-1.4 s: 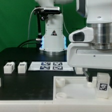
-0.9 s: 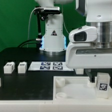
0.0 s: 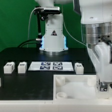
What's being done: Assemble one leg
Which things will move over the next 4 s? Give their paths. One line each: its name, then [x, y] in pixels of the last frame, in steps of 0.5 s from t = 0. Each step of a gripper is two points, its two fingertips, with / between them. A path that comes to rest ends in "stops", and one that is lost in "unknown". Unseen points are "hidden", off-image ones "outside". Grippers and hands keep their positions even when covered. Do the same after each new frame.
gripper: [100, 80]/[103, 85] [103, 80]/[103, 86] [104, 78]/outside [97, 81]/outside [93, 81]/outside [99, 81]/[108, 84] [103, 81]/[105, 86] [104, 80]/[104, 86] [109, 73]/[110, 82]

